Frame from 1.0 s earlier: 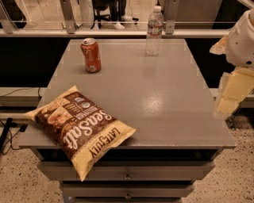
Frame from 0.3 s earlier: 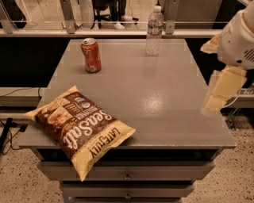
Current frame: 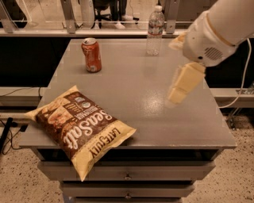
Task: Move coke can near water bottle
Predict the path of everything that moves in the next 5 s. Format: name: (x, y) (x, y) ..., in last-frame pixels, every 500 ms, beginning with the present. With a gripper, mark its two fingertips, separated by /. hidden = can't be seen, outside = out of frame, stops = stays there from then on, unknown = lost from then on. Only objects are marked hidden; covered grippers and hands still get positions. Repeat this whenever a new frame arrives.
red coke can: (91, 56) (91, 56) (91, 56) (91, 56) (91, 56) (91, 56) (91, 56) (91, 55) (91, 54) (99, 50) (117, 53)
robot gripper with yellow fingers: (170, 104)/(170, 45) (139, 96)/(145, 38) (127, 91)/(135, 35) (120, 87)/(130, 34) (105, 78)/(118, 34) (91, 69)/(105, 34) (82, 66)/(96, 38) (79, 63)/(89, 43) (79, 58)/(85, 48) (86, 55)/(92, 43) (104, 58)/(109, 45)

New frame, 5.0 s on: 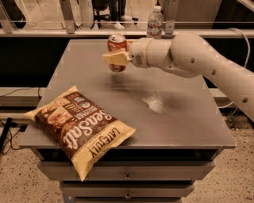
red coke can: (117, 53) (132, 49) (150, 34) (170, 26) (176, 29) (175, 34) (172, 40) (170, 45) stops
robot gripper with yellow fingers: (104, 58)/(109, 45) (119, 53)/(124, 41) (135, 39)/(140, 27) (156, 31)/(160, 19) (162, 33)/(167, 22) (162, 37)/(167, 27) (160, 42)/(165, 34) (159, 46)/(164, 38) (158, 46)/(164, 38) (156, 49)/(165, 36) (154, 52)/(167, 35)

